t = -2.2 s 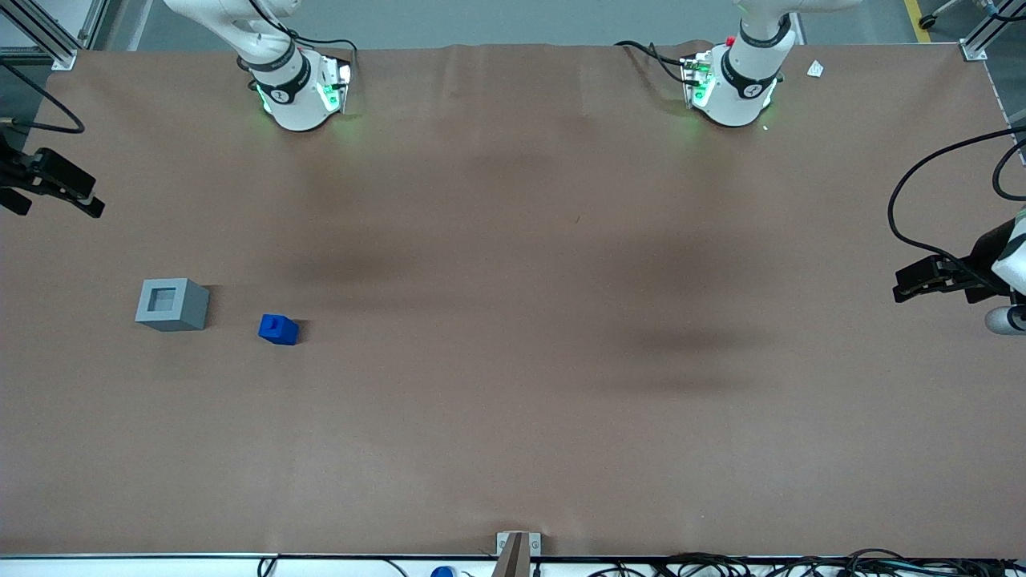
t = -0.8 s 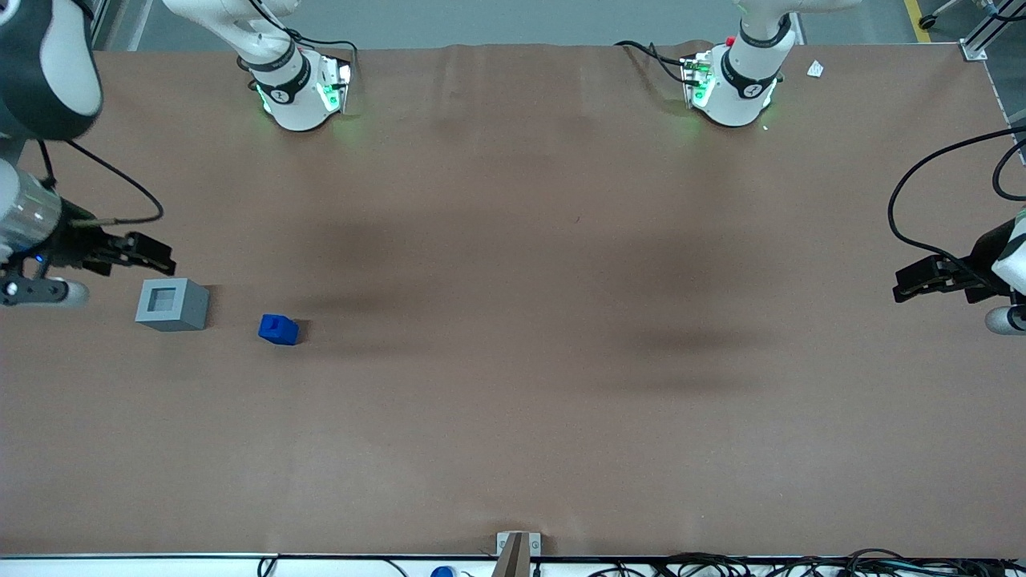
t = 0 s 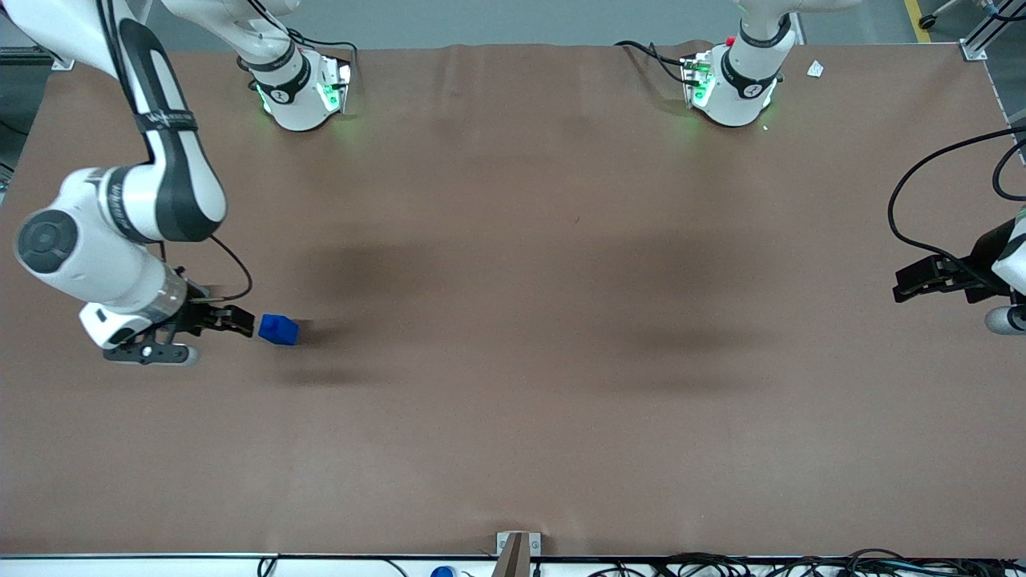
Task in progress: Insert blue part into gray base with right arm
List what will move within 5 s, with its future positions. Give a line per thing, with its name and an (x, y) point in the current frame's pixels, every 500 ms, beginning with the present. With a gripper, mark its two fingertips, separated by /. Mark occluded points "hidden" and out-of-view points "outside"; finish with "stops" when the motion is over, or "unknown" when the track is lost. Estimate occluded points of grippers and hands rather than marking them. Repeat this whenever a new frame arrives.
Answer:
blue block part: (279, 329) (279, 329) (279, 329) (279, 329) (279, 329) (279, 329) (237, 315) (194, 301) (156, 291) (137, 288) (137, 289)
gripper: (202, 331)/(249, 332) (236, 335)/(280, 337) (246, 331)/(288, 333) (252, 329)/(291, 332) (264, 330)/(287, 331) (264, 330)/(286, 331) (229, 318)/(253, 320) (171, 298)/(195, 301) (131, 289)/(156, 288) (119, 288)/(143, 287) (119, 289)/(143, 289)

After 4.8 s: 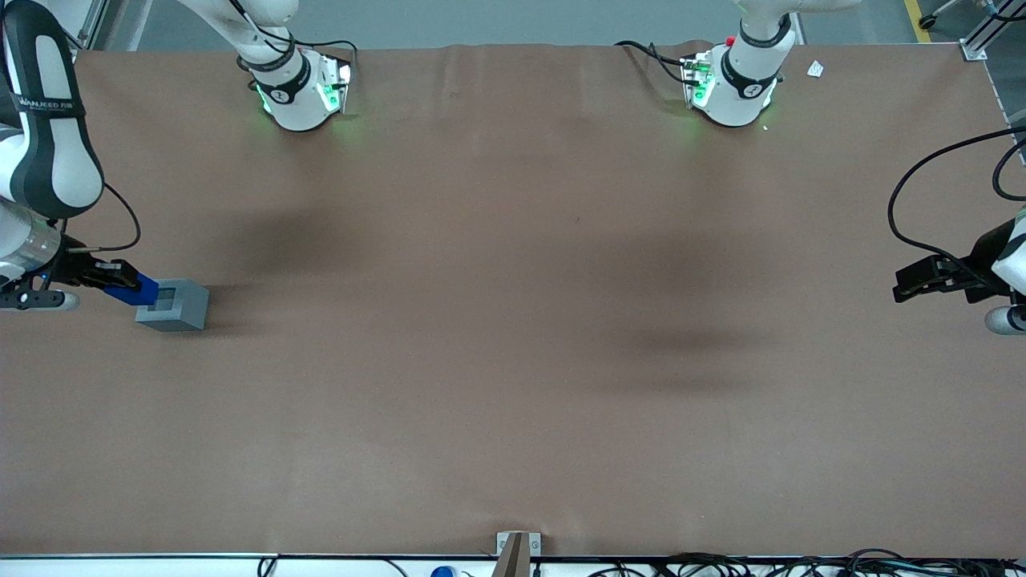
gripper: (115, 289)/(140, 288) (122, 288)/(146, 288) (126, 294)/(150, 294) (131, 295)/(154, 296) (131, 295)/(154, 295) (132, 294)/(155, 295) (134, 294)/(157, 294) (137, 296)/(159, 297) (124, 297)/(159, 298) (79, 280)/(128, 278) (100, 255)/(154, 255)

